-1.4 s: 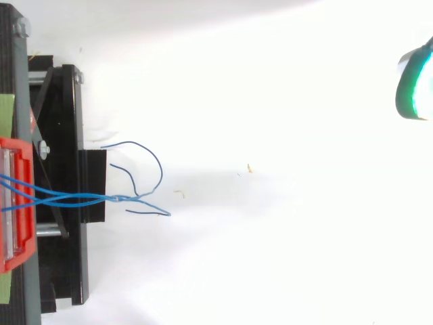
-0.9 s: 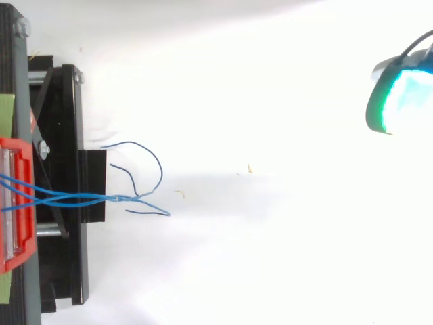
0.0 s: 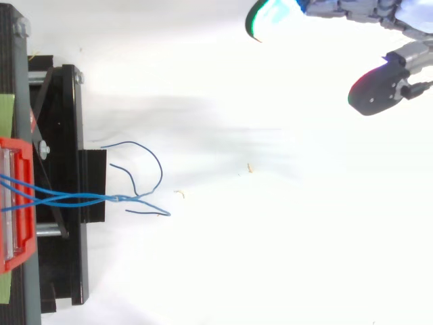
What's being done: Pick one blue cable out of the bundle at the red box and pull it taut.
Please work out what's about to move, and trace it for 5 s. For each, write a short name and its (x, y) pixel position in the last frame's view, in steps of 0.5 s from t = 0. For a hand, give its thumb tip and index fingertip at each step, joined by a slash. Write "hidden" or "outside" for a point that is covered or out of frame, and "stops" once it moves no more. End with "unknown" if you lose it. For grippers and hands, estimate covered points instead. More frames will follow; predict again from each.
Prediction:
robot hand: (353, 105)/(258, 39) (283, 138)/(200, 80) (214, 172)/(142, 120) (145, 205)/(85, 160) (139, 213)/(86, 174) (134, 221)/(87, 188) (135, 232)/(87, 202) (139, 243)/(99, 216) (132, 244)/(93, 217) (129, 250)/(92, 222) (125, 243)/(94, 220)

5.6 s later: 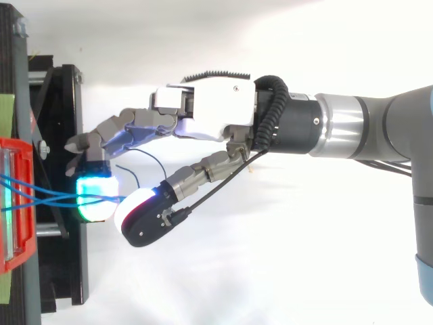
blue cable: (102, 197) (103, 193) (103, 190) (104, 183) (105, 178) (105, 170) (105, 160) (104, 152) (104, 145) (104, 137) (104, 130)
blue cable: (93, 202) (95, 201) (94, 199) (95, 193) (95, 188) (95, 182) (95, 174) (95, 168) (95, 161) (95, 152) (95, 143)
blue cable: (124, 197) (126, 194) (125, 192) (125, 184) (125, 179) (124, 169) (124, 159) (123, 150) (122, 140) (120, 130) (119, 120)
robot hand: (124, 238)/(97, 221) (124, 230)/(108, 220) (121, 230)/(102, 219) (118, 221)/(104, 215) (121, 214)/(107, 209) (122, 202)/(110, 200) (122, 192)/(111, 189) (121, 184)/(110, 179) (121, 174)/(110, 169) (121, 163)/(110, 157) (122, 153)/(111, 144)

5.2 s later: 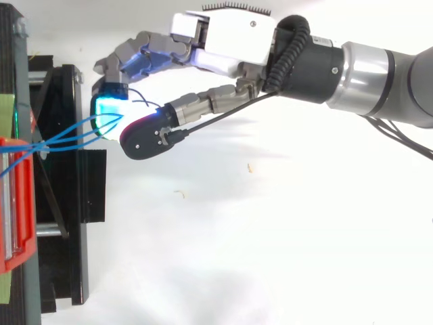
blue cable: (104, 127) (108, 125) (112, 123) (118, 127) (125, 133) (130, 140) (135, 147) (136, 147) (138, 148) (137, 154) (136, 159)
blue cable: (95, 139) (100, 136) (104, 133) (109, 136) (115, 143) (121, 150) (125, 158) (126, 159) (126, 159) (126, 168) (125, 176)
blue cable: (118, 116) (121, 113) (124, 111) (128, 113) (134, 119) (139, 125) (143, 131) (143, 131) (144, 130) (144, 137) (145, 144)
robot hand: (122, 148)/(111, 139) (123, 150)/(115, 143) (124, 152)/(119, 147) (129, 157)/(126, 152) (136, 165)/(135, 159) (143, 173)/(144, 166) (150, 182)/(154, 173) (143, 175)/(153, 172) (137, 169)/(153, 172) (137, 175)/(152, 174) (146, 197)/(150, 181)

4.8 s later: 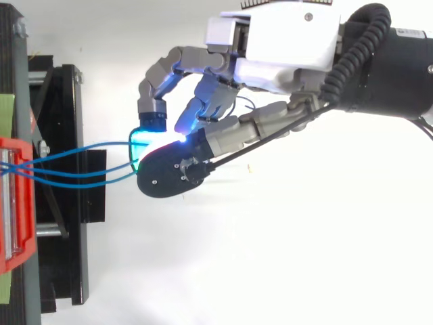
blue cable: (135, 161) (137, 156) (139, 157) (138, 160) (138, 157) (139, 157) (140, 160) (142, 158) (143, 156) (147, 155) (148, 159)
blue cable: (125, 177) (126, 175) (127, 174) (127, 188) (127, 194) (129, 184) (129, 186) (129, 187) (130, 188) (130, 189) (130, 192)
blue cable: (145, 145) (145, 143) (145, 142) (145, 149) (145, 149) (146, 143) (146, 146) (146, 148) (146, 150) (147, 153) (147, 158)
robot hand: (139, 184)/(150, 178) (158, 217)/(151, 185) (131, 175)/(151, 184) (142, 191)/(150, 184) (144, 193)/(149, 184) (132, 177)/(149, 183) (133, 179)/(150, 183) (130, 172)/(150, 183) (127, 164)/(150, 183) (127, 165)/(150, 183) (132, 173)/(154, 185)

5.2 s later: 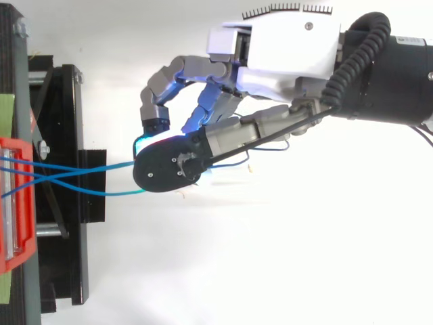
blue cable: (147, 161) (145, 155) (147, 154) (147, 154) (147, 154) (147, 153) (150, 154) (149, 157) (149, 156) (150, 155) (156, 150)
blue cable: (131, 193) (131, 191) (131, 190) (130, 192) (129, 194) (129, 195) (129, 196) (130, 202) (119, 215) (96, 232) (91, 232)
blue cable: (147, 160) (147, 155) (148, 152) (147, 153) (146, 153) (147, 152) (148, 154) (147, 165) (134, 201) (108, 239) (122, 221)
robot hand: (135, 176)/(156, 186) (139, 183)/(157, 186) (143, 181)/(160, 183) (152, 195)/(157, 183) (155, 199)/(155, 183) (139, 173)/(155, 182) (139, 179)/(156, 184) (147, 191)/(156, 187) (163, 211)/(157, 187) (145, 188)/(159, 185) (138, 176)/(160, 184)

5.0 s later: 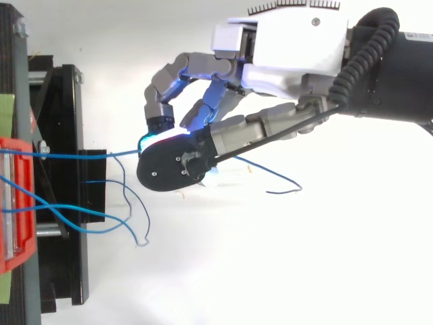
blue cable: (156, 150) (151, 155) (150, 158) (150, 160) (149, 162) (150, 165) (151, 157) (162, 122) (162, 127) (162, 133) (162, 137)
blue cable: (91, 232) (85, 236) stops
robot hand: (138, 176)/(160, 184) (138, 179)/(160, 186) (137, 179)/(159, 185) (137, 178)/(159, 185) (136, 177)/(159, 185) (137, 181)/(158, 185) (138, 173)/(163, 175) (157, 137)/(177, 136) (156, 143)/(176, 141) (156, 148)/(174, 147) (155, 152)/(173, 151)

